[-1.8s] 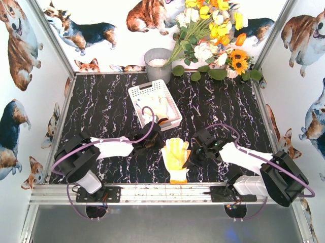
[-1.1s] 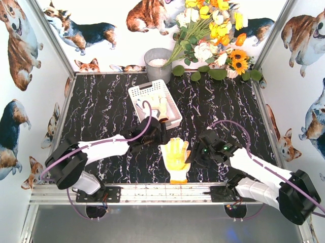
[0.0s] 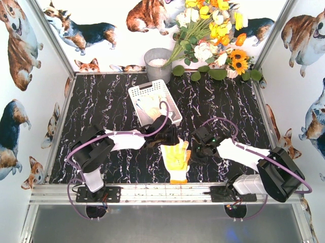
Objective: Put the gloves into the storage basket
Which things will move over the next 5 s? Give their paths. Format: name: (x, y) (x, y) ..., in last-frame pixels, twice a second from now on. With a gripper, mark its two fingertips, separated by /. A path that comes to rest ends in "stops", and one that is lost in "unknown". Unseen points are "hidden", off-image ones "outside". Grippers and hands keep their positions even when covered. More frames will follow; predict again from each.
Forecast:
robot's left gripper: (177, 141)/(179, 141) (171, 141)/(173, 141) (170, 144)/(179, 144) (168, 169)/(176, 167) (169, 173)/(176, 170) (168, 174)/(172, 172) (173, 175)/(175, 173) (173, 173)/(173, 173) (174, 172)/(174, 172) (175, 168)/(175, 168) (176, 166)/(176, 166)
robot's right gripper: (188, 164)/(189, 164) (189, 164)/(190, 164) (184, 165)/(190, 167) (183, 178)/(189, 180) (181, 177)/(185, 179) (183, 177)/(184, 178) (183, 177)/(184, 178) (181, 173)/(184, 175) (179, 166)/(185, 172) (177, 162)/(184, 171) (175, 158)/(181, 167)

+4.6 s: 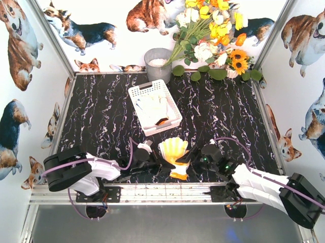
yellow and white glove: (175, 156) (174, 156) (174, 155) (175, 155) (176, 144) (162, 111) (152, 101) (151, 96) (155, 102) (157, 105) (158, 106)
robot's left gripper: (175, 168)/(175, 168) (176, 166)/(176, 166) (176, 165)/(176, 165) (173, 165)/(173, 165) (172, 144)/(172, 144) (158, 113)/(158, 113) (147, 100)/(147, 100) (148, 97)/(148, 97) (151, 104)/(151, 104) (150, 108)/(156, 106) (147, 106)/(154, 103)
robot's right gripper: (177, 161)/(183, 169) (174, 157)/(180, 167) (171, 157)/(175, 164) (171, 159)/(172, 160) (173, 137)/(173, 138) (158, 107)/(158, 108) (147, 97)/(148, 97) (148, 94)/(149, 95) (152, 102)/(153, 103) (156, 105)/(157, 105) (156, 105)/(157, 105)

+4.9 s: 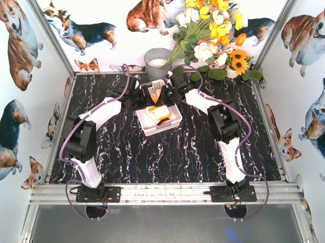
robot's left gripper: (147, 107)/(154, 104) (149, 107)/(156, 104) (151, 109)/(153, 108) (150, 108)/(152, 107) (148, 105)/(153, 103) (144, 95)/(151, 93) (148, 99)/(151, 98) (151, 112)/(153, 111) (148, 101)/(153, 100) (152, 99)/(156, 98) (148, 104)/(151, 104)
robot's right gripper: (156, 105)/(157, 105) (156, 106)/(157, 106) (157, 107)/(160, 108) (156, 113)/(160, 114) (157, 114)/(158, 114) (153, 109)/(154, 109) (156, 110)/(157, 110) (158, 113)/(161, 113) (161, 103)/(166, 103) (162, 101)/(166, 101) (163, 108)/(164, 108)

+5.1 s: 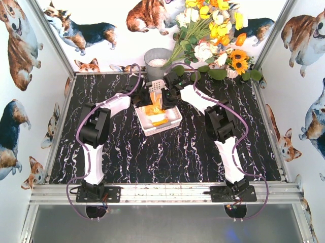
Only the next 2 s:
robot's left gripper: (148, 104)/(151, 103) (144, 94)/(153, 92) (122, 96)/(139, 96) (86, 122)/(102, 115) (97, 119)/(114, 118)
robot's right gripper: (162, 108)/(164, 108) (158, 104)/(163, 104) (183, 101)/(195, 101) (219, 121)/(234, 124) (212, 125)/(228, 125)

